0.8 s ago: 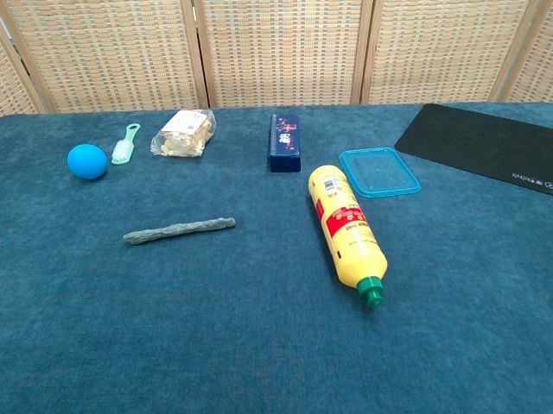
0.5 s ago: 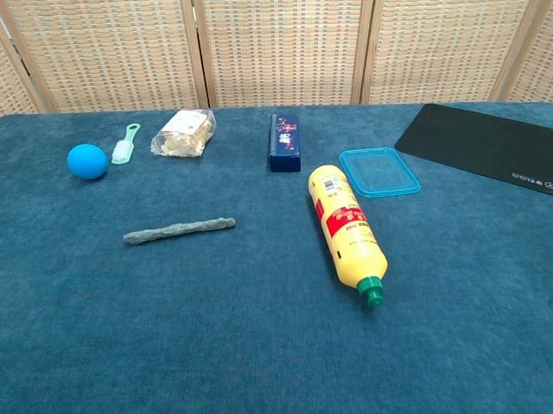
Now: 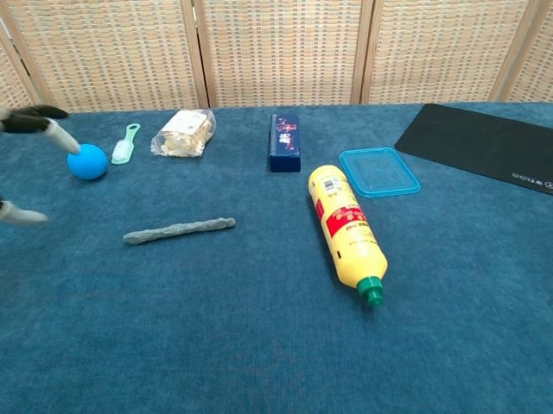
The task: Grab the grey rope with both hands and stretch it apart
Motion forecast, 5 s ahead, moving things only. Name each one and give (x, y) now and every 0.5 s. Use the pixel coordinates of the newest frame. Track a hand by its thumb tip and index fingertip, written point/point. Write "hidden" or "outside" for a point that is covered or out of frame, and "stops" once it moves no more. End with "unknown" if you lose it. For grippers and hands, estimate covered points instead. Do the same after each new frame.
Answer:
grey putty rope: (179, 229) (179, 229) (179, 229) (179, 229) (179, 230) (178, 230) (173, 225) (175, 208) (210, 171) (287, 131) (323, 113)
left robot hand: (46, 218)/(78, 151) (132, 240)/(144, 213) (139, 240)/(149, 221) (145, 240)/(151, 227) (146, 240)/(151, 229) (145, 240)/(149, 230) (140, 231)/(143, 222) (138, 209)/(144, 202) (166, 175)/(175, 167) (245, 149)/(252, 141) (281, 135)/(286, 128)
right robot hand: outside outside outside outside outside outside outside outside outside (551, 147)/(508, 66) (493, 152)/(454, 82)

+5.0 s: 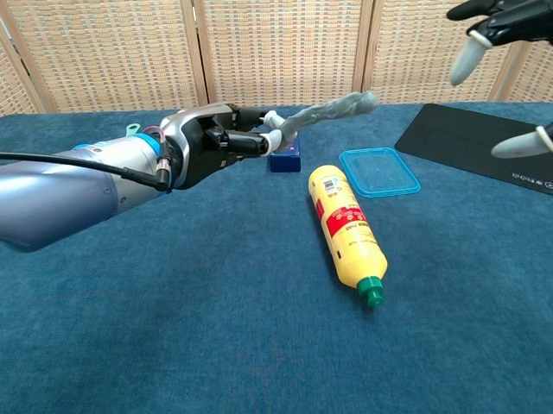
grey putty rope: (323, 113) (345, 116) (351, 112) (354, 110) (353, 111) (353, 111) (356, 113) (357, 112) (346, 108) (324, 100) (294, 87)
left robot hand: (281, 135)/(286, 128) (299, 135)/(304, 129) (310, 139)/(314, 132) (313, 141)/(317, 133) (313, 142)/(317, 134) (313, 142)/(317, 135) (316, 145)/(319, 137) (312, 143)/(316, 135) (274, 135)/(280, 128) (197, 123)/(204, 117) (79, 95)/(87, 91)
right robot hand: (493, 152)/(454, 82) (422, 137)/(400, 82) (390, 124)/(377, 82) (377, 113)/(370, 83) (376, 108)/(372, 88) (375, 106)/(374, 89) (377, 107)/(377, 93) (381, 104)/(382, 89) (395, 96)/(396, 83) (425, 87)/(426, 76) (486, 81)/(487, 71)

